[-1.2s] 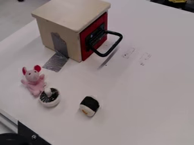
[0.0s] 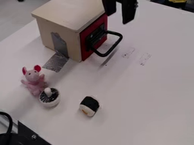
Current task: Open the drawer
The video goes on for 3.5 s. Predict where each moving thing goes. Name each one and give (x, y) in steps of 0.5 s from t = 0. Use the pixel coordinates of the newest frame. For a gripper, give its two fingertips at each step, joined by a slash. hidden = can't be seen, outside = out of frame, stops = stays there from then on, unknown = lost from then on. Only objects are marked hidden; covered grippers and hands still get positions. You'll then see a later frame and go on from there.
wooden drawer with red front and black handle: (76, 31) (76, 31) (76, 31) (79, 32) (84, 33) (101, 39) (112, 42) (117, 44)
black robot gripper: (110, 15)/(126, 23) (109, 29)/(124, 38) (107, 43)/(122, 52) (111, 50)/(122, 56) (119, 52)/(124, 54) (138, 58)/(144, 61) (150, 63)/(156, 65) (154, 56)/(166, 64)

